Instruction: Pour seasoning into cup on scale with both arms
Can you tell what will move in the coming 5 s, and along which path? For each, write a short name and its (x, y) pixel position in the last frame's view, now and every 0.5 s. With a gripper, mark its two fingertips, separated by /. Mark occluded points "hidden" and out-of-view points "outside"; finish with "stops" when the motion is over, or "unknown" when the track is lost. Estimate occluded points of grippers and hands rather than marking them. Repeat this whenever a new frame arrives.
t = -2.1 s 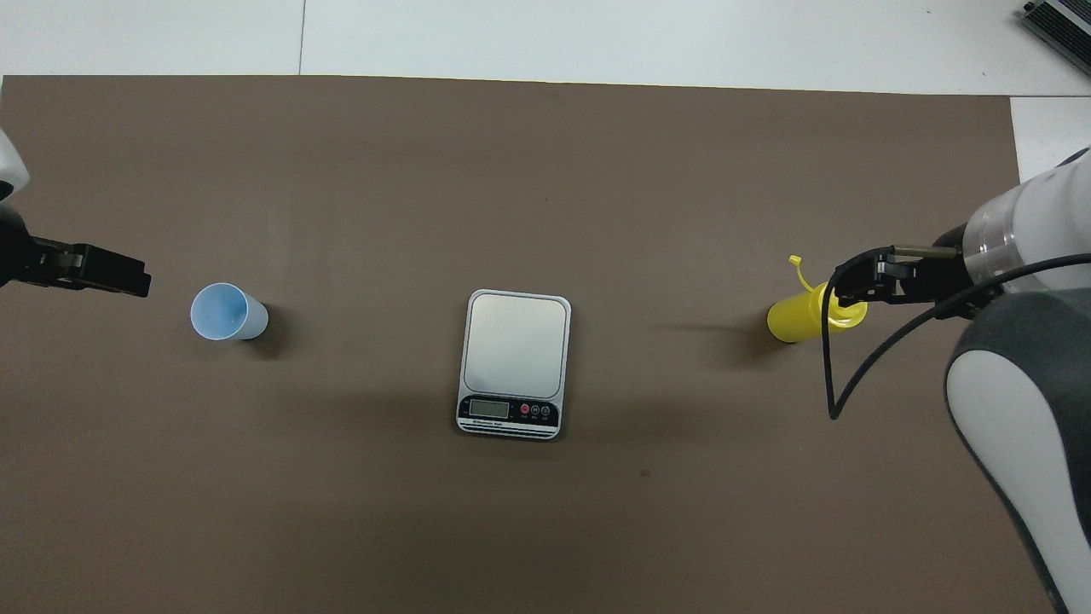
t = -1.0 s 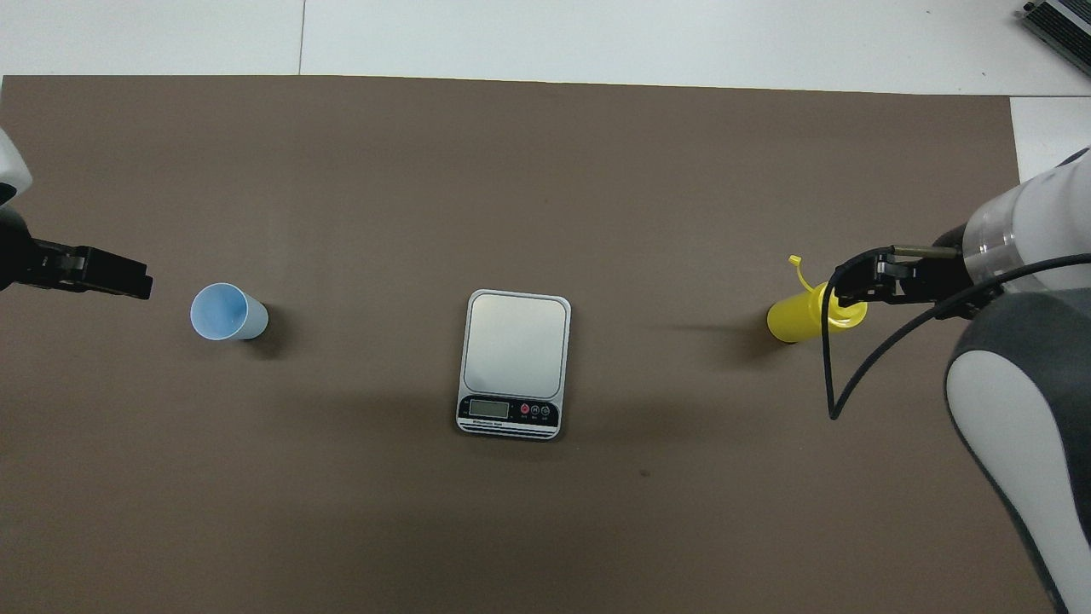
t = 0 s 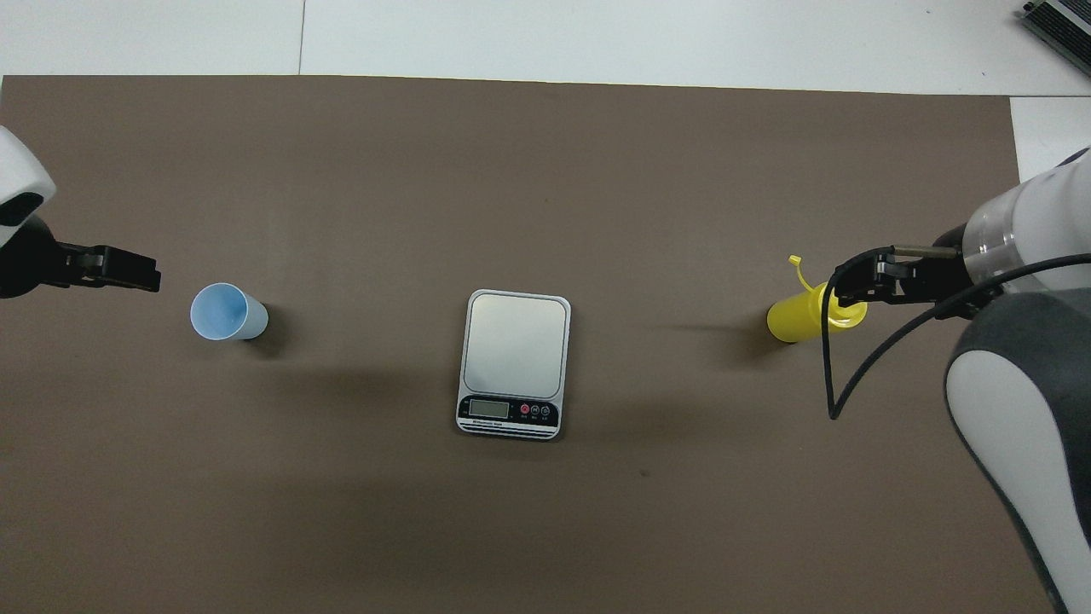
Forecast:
blue plastic cup: (228, 312) (228, 312) (228, 312) (228, 312) (227, 302) (286, 258) (349, 266) (493, 317) (516, 329) (508, 326) (507, 326)
robot's left gripper: (171, 286)/(91, 285) (194, 305)/(124, 312) (212, 311)/(146, 323) (223, 317)/(179, 326) (203, 306)/(200, 306) (261, 263)/(258, 264) (418, 301)/(416, 302) (494, 333)/(492, 334) (488, 329)/(485, 329) (490, 302)/(437, 312) (342, 254)/(261, 256)

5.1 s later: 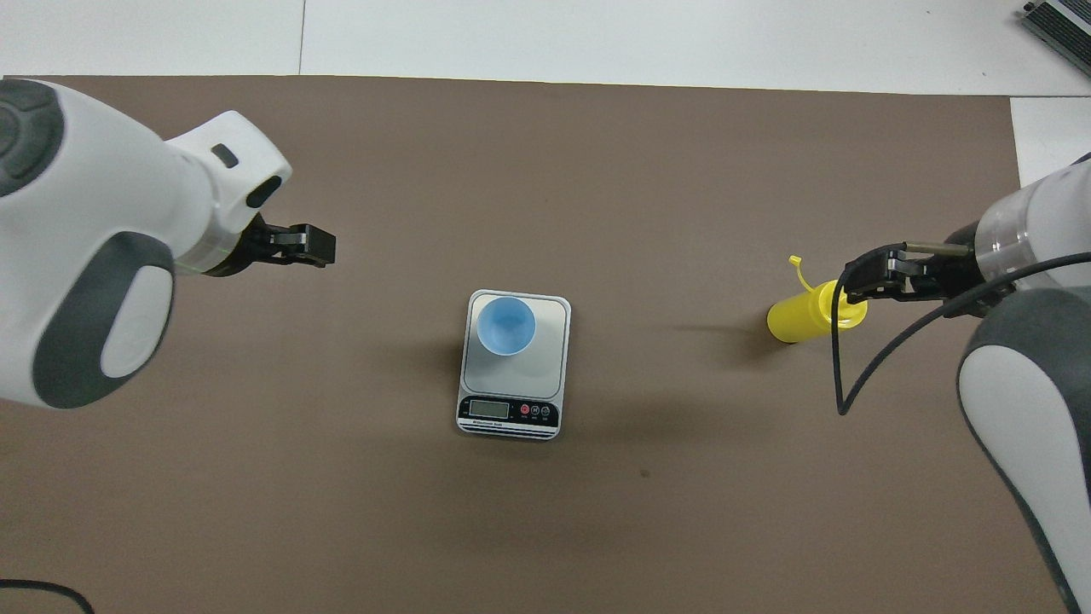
yellow squeeze bottle: (817, 312) (817, 312) (817, 312) (817, 312) (817, 312) (816, 312) (812, 310) (812, 292) (771, 258) (704, 238) (663, 225)
robot's left gripper: (317, 255)/(235, 255) (182, 284)/(94, 279) (161, 298)/(69, 286) (153, 305)/(60, 293) stops
robot's right gripper: (944, 306)/(854, 294) (969, 283)/(889, 256) (916, 276)/(864, 225) (892, 302)/(857, 246) (853, 329)/(822, 275) (827, 346)/(794, 292) (811, 333)/(791, 296) (814, 315)/(797, 279) (771, 283)/(759, 243) (703, 263)/(696, 220) (701, 233)/(690, 189)

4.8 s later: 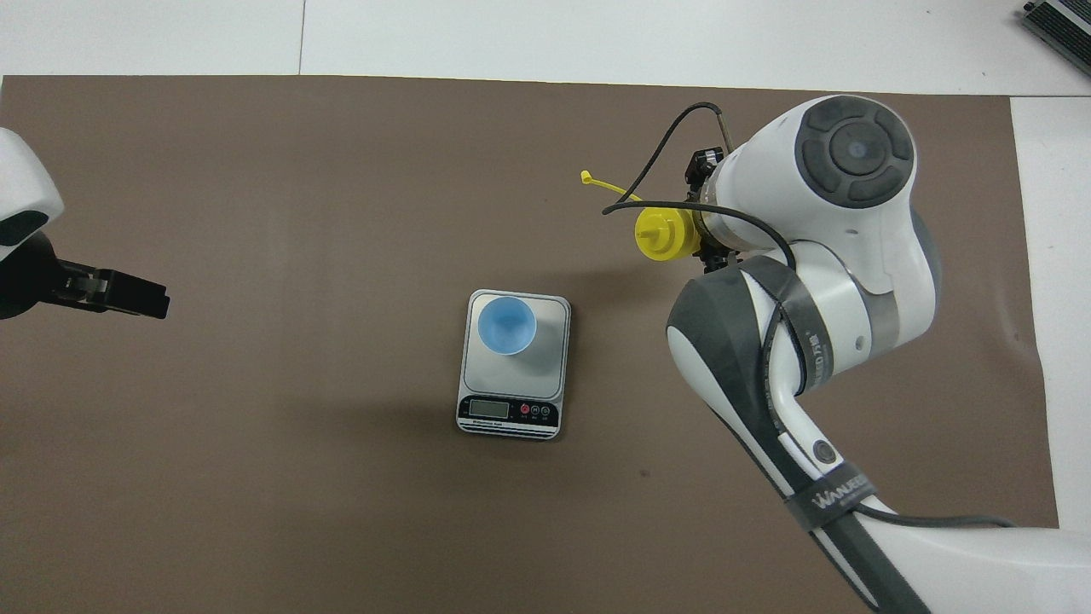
yellow squeeze bottle: (670, 232) (653, 215) (656, 184) (620, 174) (592, 189) (585, 208) (577, 229) (575, 229) (575, 228) (582, 224) (605, 217)
robot's right gripper: (701, 246)/(691, 202) (689, 224)/(677, 182) (657, 208)/(640, 168) (625, 195)/(605, 156) (603, 201)/(577, 167) (595, 225)/(568, 195) (589, 242)/(559, 215) (589, 240)/(557, 213) (591, 239)/(560, 212) (592, 237)/(561, 210) (610, 231)/(583, 199)

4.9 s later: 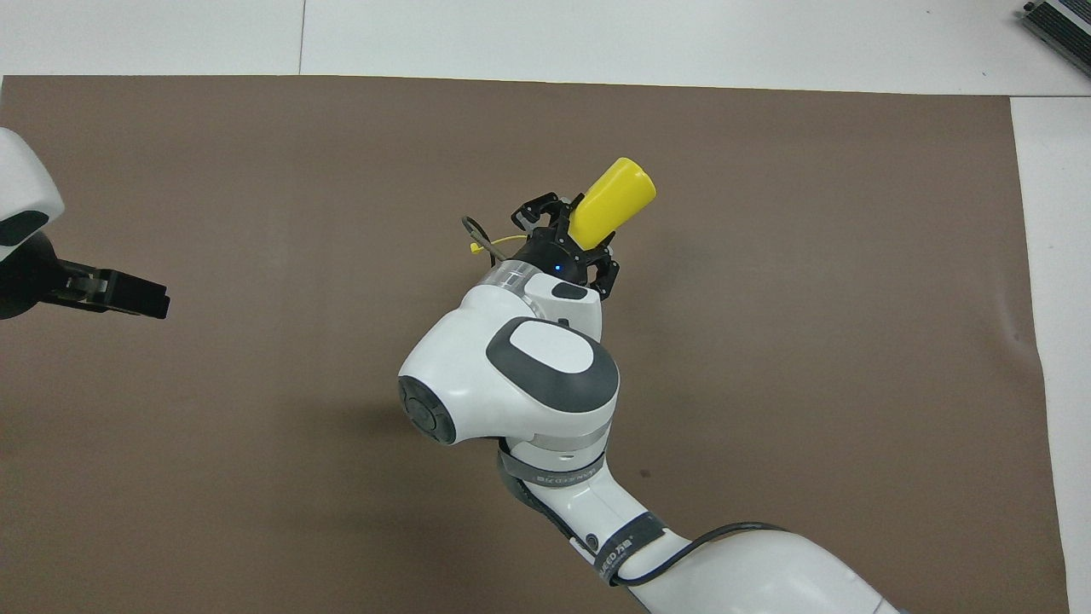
yellow squeeze bottle: (600, 217) (634, 219) (629, 236) (633, 237) (663, 220) (707, 230) (752, 241) (784, 257) (807, 272) (817, 287) (823, 300)
robot's right gripper: (606, 231)/(578, 200) (641, 242)/(624, 202) (654, 260)/(645, 217) (657, 265)/(656, 222) (674, 256)/(676, 214) (715, 255)/(717, 214) (745, 267)/(746, 227) (775, 273)/(778, 234) (795, 299)/(795, 260) (815, 317)/(813, 279) (821, 328)/(817, 270)

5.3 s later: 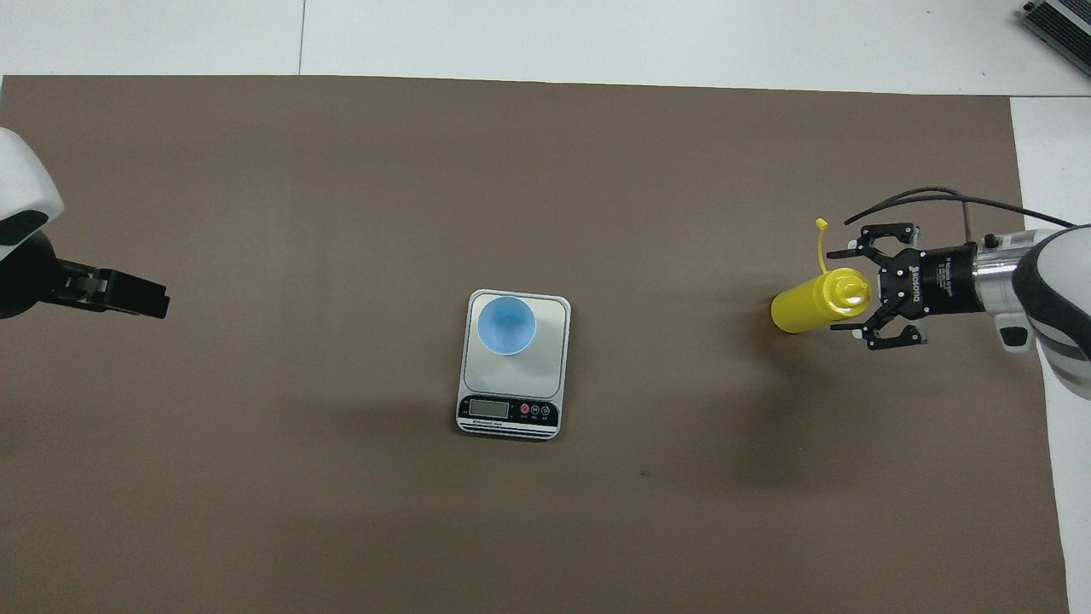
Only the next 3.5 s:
robot's right gripper: (831, 325)/(827, 260) (882, 310)/(867, 241) (897, 292)/(848, 236) (896, 276)/(823, 236) (902, 290)/(814, 265) (906, 312)/(815, 301) (915, 299)/(824, 293) (920, 295)/(829, 288)

